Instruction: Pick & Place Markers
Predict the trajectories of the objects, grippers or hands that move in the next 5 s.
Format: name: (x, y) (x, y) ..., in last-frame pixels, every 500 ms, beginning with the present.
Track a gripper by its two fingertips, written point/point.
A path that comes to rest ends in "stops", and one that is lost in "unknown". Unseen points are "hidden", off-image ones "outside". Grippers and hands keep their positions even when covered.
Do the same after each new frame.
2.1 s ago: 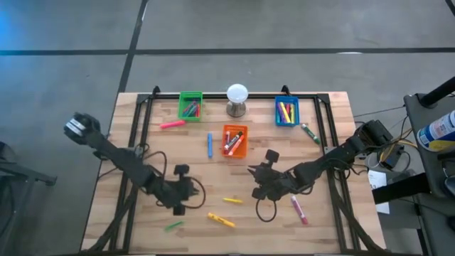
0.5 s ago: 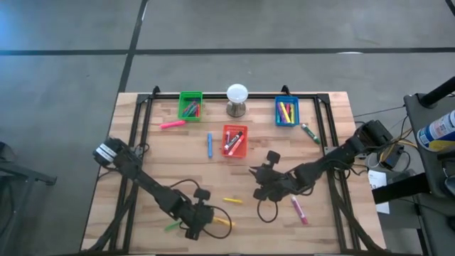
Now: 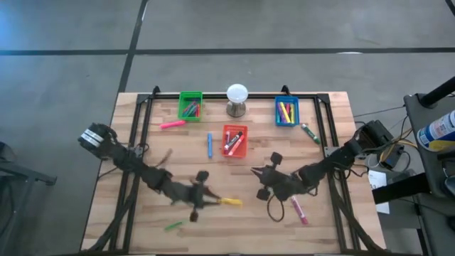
thick yellow highlighter: (229, 201) (223, 169) (223, 166) (223, 167) (241, 144) (274, 116) (288, 109) stops
robot's left gripper: (221, 200)/(220, 204) (217, 171)/(217, 174) (217, 168)/(217, 171) (217, 169)/(217, 172) (216, 161)/(216, 167) (207, 153)/(207, 155) (206, 154)/(206, 154) (206, 150)/(206, 150) (202, 148)/(202, 148) stops
robot's right gripper: (252, 169)/(252, 169) (240, 175)/(240, 170) (229, 175)/(229, 163) (218, 173)/(219, 164) (227, 156)/(227, 153) (276, 99)/(278, 98) (282, 99)/(284, 98) (283, 103)/(288, 101) (285, 125)/(286, 124) (284, 174)/(284, 174) (295, 210)/(300, 206)

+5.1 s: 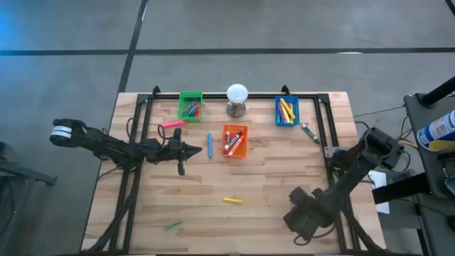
robot's left gripper: (202, 149)/(202, 149) (202, 146)/(202, 146) (196, 143)/(196, 143) (195, 143)/(195, 143) (195, 143)/(195, 143) (195, 143)/(195, 143) (195, 144)/(196, 144) (198, 157)/(198, 157) (183, 184)/(184, 189) (179, 216)/(179, 222) (178, 221)/(179, 227)
robot's right gripper: (296, 212)/(301, 207) (296, 210)/(300, 207) (295, 209)/(298, 206) (284, 201)/(286, 199) (242, 149)/(243, 148) (230, 138)/(232, 137) (232, 141)/(235, 138) (231, 149)/(231, 149) (236, 161)/(236, 161) (236, 166)/(236, 166) (236, 167)/(236, 167)

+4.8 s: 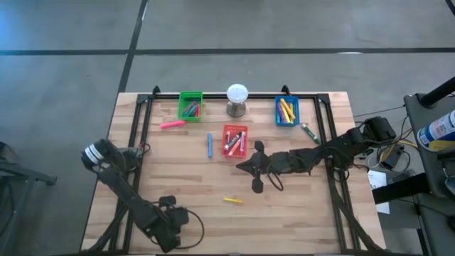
robot's left gripper: (179, 220)/(180, 227) (177, 219)/(178, 220) (189, 171)/(189, 172) (194, 100)/(195, 101) (192, 96)/(192, 97) (187, 96)/(190, 98) (192, 141)/(194, 144) (200, 147)/(203, 150) (207, 148)/(211, 152) (208, 148)/(212, 151) (202, 148)/(206, 152)

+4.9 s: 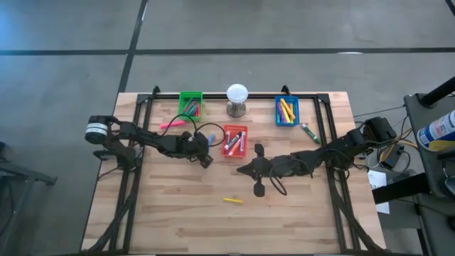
blue highlighter: (208, 144) (200, 146) (196, 148) (207, 144) (216, 150) (221, 151) (225, 149) (260, 132) (282, 115) (282, 112) (283, 112)
robot's left gripper: (205, 148)/(208, 151) (199, 153)/(200, 155) (194, 153)/(195, 154) (204, 150)/(204, 152) (217, 155)/(216, 157) (219, 156)/(218, 158) (219, 153)/(219, 157) (211, 143)/(211, 148) stops
robot's right gripper: (237, 170)/(237, 170) (237, 170)/(237, 170) (238, 169)/(238, 169) (248, 145)/(248, 145) (238, 150)/(238, 142) (222, 154)/(223, 144) (220, 151)/(220, 148) (252, 119)/(253, 117) (280, 98)/(281, 97) (283, 99)/(285, 98) (281, 102)/(284, 101)

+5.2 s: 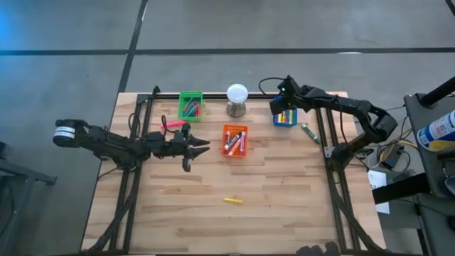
green and white marker: (311, 134) (311, 134) (311, 134) (311, 134) (311, 134) (310, 135) (307, 139) (293, 147) (260, 136) (242, 135) (240, 140)
robot's right gripper: (282, 104)/(286, 103) (293, 111)/(295, 110) (304, 127)/(305, 126) (306, 131)/(311, 128) (305, 133)/(309, 130) (304, 134)/(308, 132) (302, 137)/(304, 136) (285, 149)/(286, 148) (247, 132)/(248, 131) (232, 132)/(234, 131) (234, 137)/(237, 133)

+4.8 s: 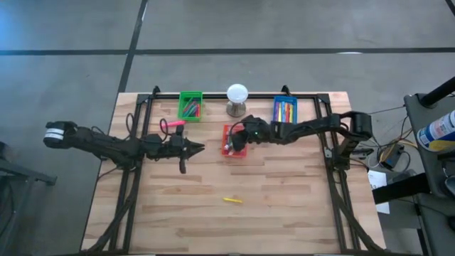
pink highlighter: (173, 124) (173, 124) (173, 124) (173, 124) (175, 124) (180, 126) (185, 128) (194, 134) (208, 147) (213, 151) (214, 151)
robot's left gripper: (204, 146)/(204, 148) (199, 144)/(200, 146) (185, 135)/(185, 135) (173, 124)/(174, 126) (173, 121)/(176, 125) (173, 124)/(175, 128) (172, 130)/(173, 132) (199, 134)/(199, 135) (209, 145)/(209, 146) (215, 149)/(215, 151) (215, 150)/(215, 152)
robot's right gripper: (232, 135)/(235, 133) (237, 149)/(238, 147) (239, 169)/(239, 169) (241, 174)/(241, 174) (241, 174)/(241, 174) (241, 175)/(241, 175) (243, 175)/(243, 175) (247, 170)/(247, 170) (239, 157)/(239, 157) (220, 151)/(222, 143) (211, 147)/(212, 141)

